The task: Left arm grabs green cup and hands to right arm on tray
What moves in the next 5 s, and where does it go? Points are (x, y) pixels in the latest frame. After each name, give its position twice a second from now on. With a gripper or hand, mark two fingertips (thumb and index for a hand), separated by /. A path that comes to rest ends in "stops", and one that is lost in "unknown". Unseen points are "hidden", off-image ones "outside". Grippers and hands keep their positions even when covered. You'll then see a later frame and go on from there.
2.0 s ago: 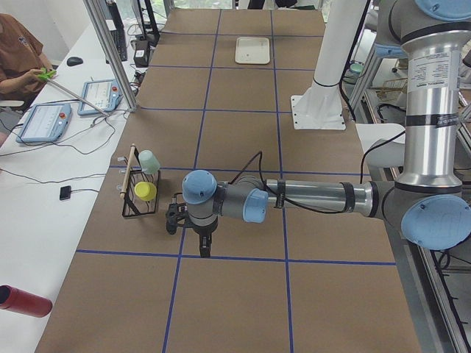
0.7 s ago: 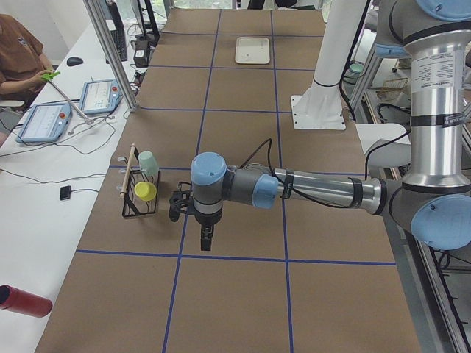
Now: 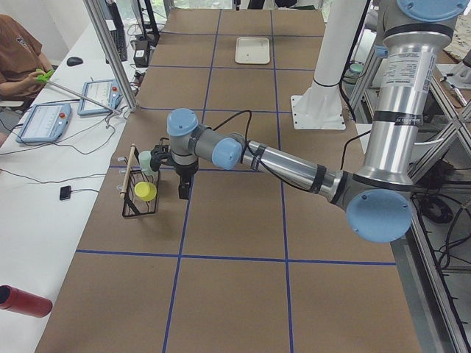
pale green cup: (149, 162) (149, 162) (149, 162) (149, 162) (149, 162) (149, 162) (148, 161) (146, 159) (145, 157) (146, 137) hidden
person's hand: (42, 71)/(46, 76) (42, 70)/(46, 75) (43, 73)/(45, 78) (42, 79)/(45, 83) (42, 84)/(44, 88) stops
robot's left gripper: (188, 202)/(192, 180) (171, 164)/(176, 148) (159, 154)/(164, 139) (149, 159)/(155, 146) (144, 161)/(151, 149) (146, 165)/(152, 152) (146, 166)/(152, 155) (145, 168)/(151, 156) (144, 165)/(149, 156) (140, 143)/(145, 134) (160, 109)/(163, 101)
robot's right gripper: (238, 12)/(236, 6) (239, 14)/(236, 8) (240, 17)/(237, 11) (240, 18)/(237, 12) (240, 18)/(237, 13) (240, 18)/(237, 13) (240, 18)/(237, 13) (240, 18)/(237, 13) (240, 18)/(237, 13) (240, 18)/(236, 13) (234, 22)/(231, 17)

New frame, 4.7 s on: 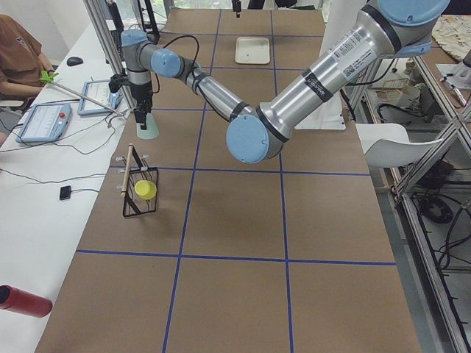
pale green cup: (146, 126) hidden hidden hidden hidden hidden (233, 48) (237, 47) (240, 45) (243, 43) (245, 41)
robot's left gripper: (144, 130)/(149, 121) (178, 97)/(179, 88) (203, 74)/(200, 62) (218, 64)/(213, 52) (222, 62)/(215, 50) (229, 66)/(220, 55) (235, 57)/(225, 47) (241, 56)/(231, 47) (243, 53)/(233, 45) (247, 48)/(237, 41) (250, 48)/(240, 40)
robot's right gripper: (239, 19)/(235, 13) (230, 27)/(227, 22) (223, 39)/(222, 36) (225, 49)/(226, 49) (230, 47)/(230, 52) (234, 46)/(236, 55) (240, 48)/(242, 60) (240, 45)/(242, 59) (241, 45)/(243, 58) (244, 44)/(246, 57) (246, 44)/(247, 55)

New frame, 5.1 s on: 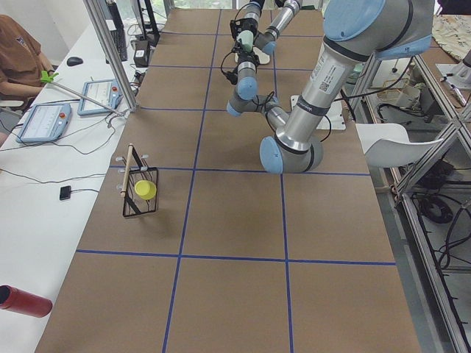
pale green cup: (246, 40) (243, 40) (241, 40) (238, 39) (232, 38) (226, 36) (223, 36) (227, 35) (236, 36) (243, 36) (248, 40)
robot's left gripper: (250, 48)/(240, 40) (251, 50)/(239, 41) (249, 58)/(234, 46) (231, 75)/(220, 57) (209, 106)/(203, 84) (192, 130)/(187, 108) (178, 147)/(174, 124) (159, 164)/(159, 142) (165, 183)/(169, 163) (179, 184)/(182, 164) (182, 182)/(185, 161)
robot's right gripper: (246, 45)/(247, 53) (247, 49)/(247, 50) (247, 47)/(247, 48) (240, 48)/(240, 48) (227, 46)/(227, 46) (220, 35)/(220, 35) (224, 36)/(224, 36) (228, 34)/(228, 33) (239, 33)/(239, 33) (245, 36)/(245, 36) (250, 40)/(250, 40)

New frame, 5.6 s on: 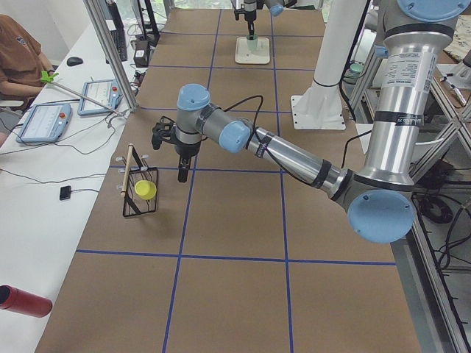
robot's left gripper: (182, 181)/(185, 161) (182, 180)/(185, 160) (182, 179)/(186, 158) (186, 180)/(189, 159) (193, 195)/(197, 174) (191, 225)/(195, 201) (193, 232)/(196, 207) (198, 230)/(200, 205) stops
robot's right gripper: (252, 41)/(252, 41) (252, 42)/(252, 41) (251, 40)/(250, 36) (242, 28)/(242, 22) (232, 17)/(231, 11) stops

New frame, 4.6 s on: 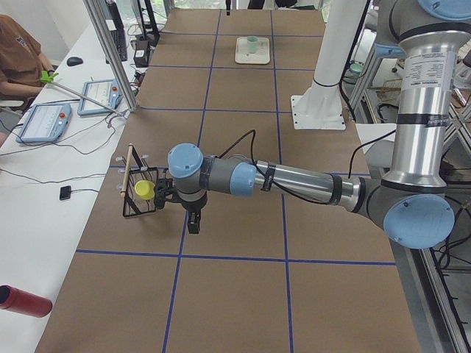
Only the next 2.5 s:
person's hand: (42, 86)/(44, 89) (39, 79)/(43, 82) (37, 71)/(41, 75) (38, 67)/(43, 72) (43, 68)/(47, 73) (48, 69)/(52, 74)

